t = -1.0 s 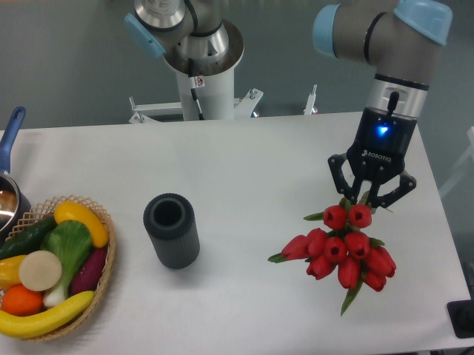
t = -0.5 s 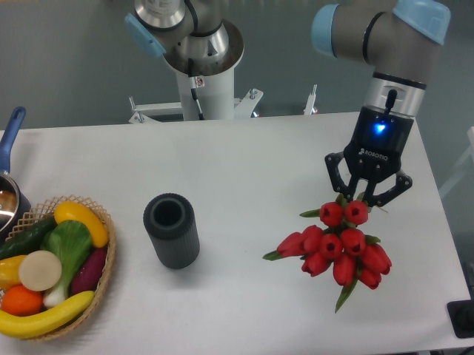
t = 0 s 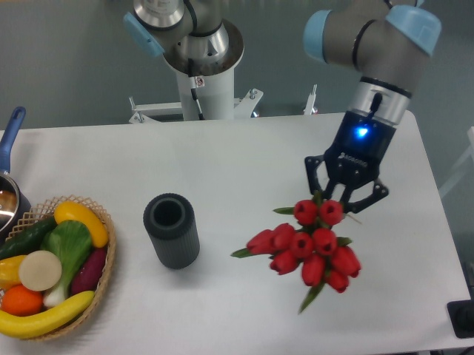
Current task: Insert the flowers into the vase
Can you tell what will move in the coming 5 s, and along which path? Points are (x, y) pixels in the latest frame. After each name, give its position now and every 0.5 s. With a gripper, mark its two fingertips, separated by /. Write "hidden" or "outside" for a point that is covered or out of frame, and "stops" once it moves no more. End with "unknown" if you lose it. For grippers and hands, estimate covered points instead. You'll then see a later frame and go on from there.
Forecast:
red tulip bouquet: (310, 246) (242, 220) (183, 156) (137, 136) (130, 146) (141, 172) (150, 196) (153, 212) (153, 216) stops
gripper: (335, 228)/(324, 223) (266, 228)/(256, 220) (208, 178)/(199, 169) (146, 162)/(139, 153) (146, 169)/(139, 159) (154, 187)/(147, 177) (163, 207)/(156, 197) (168, 219)/(161, 208) (169, 220)/(158, 205) (184, 228)/(157, 191) (209, 224)/(181, 192)

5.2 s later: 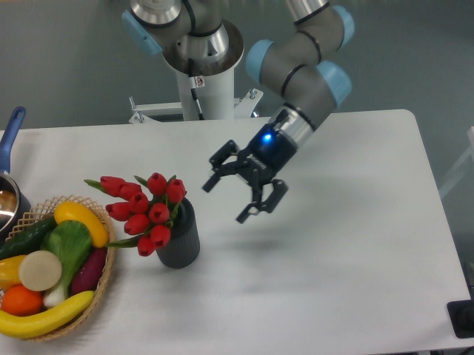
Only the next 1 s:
gripper: (240, 219)/(209, 191) (333, 194)/(294, 176) (402, 144)/(356, 129)

